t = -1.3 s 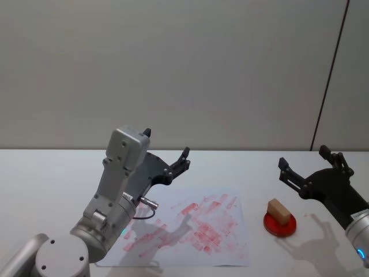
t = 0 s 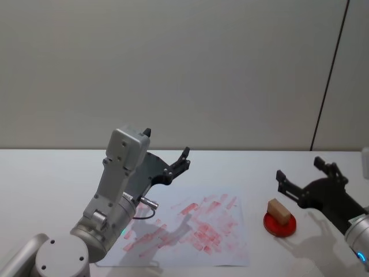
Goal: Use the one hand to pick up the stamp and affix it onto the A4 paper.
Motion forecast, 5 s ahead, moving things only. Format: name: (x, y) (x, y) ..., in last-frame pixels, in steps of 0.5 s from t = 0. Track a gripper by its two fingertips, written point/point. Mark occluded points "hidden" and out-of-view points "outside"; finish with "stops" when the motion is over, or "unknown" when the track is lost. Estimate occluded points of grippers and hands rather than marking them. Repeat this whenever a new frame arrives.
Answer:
wooden stamp: (279, 212) (279, 212) (279, 212) (279, 212) (279, 212) (268, 209) (253, 206) (242, 210) (235, 225) (233, 229) (235, 222)
robot's right gripper: (280, 174)/(315, 160) (274, 194)/(306, 178) (268, 210)/(297, 192) (266, 217)/(291, 200) (272, 215)/(284, 207) (274, 207)/(280, 203) (255, 202)/(261, 197) (236, 215)/(242, 210) (231, 228)/(237, 223) (230, 233)/(236, 228) (231, 231)/(237, 226)

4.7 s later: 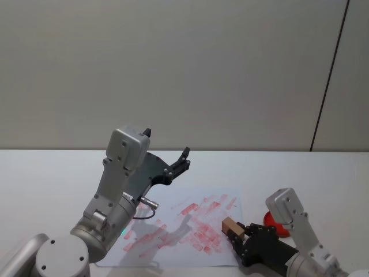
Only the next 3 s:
wooden stamp: (233, 230) (236, 216) (254, 190) (265, 198) (275, 205) (278, 209) (279, 212)
robot's right gripper: (230, 234)/(236, 228) (233, 220)/(239, 215) (250, 193)/(257, 188) (265, 199)/(272, 195) (273, 208)/(279, 204) (269, 213)/(286, 203) (263, 200)/(293, 183)

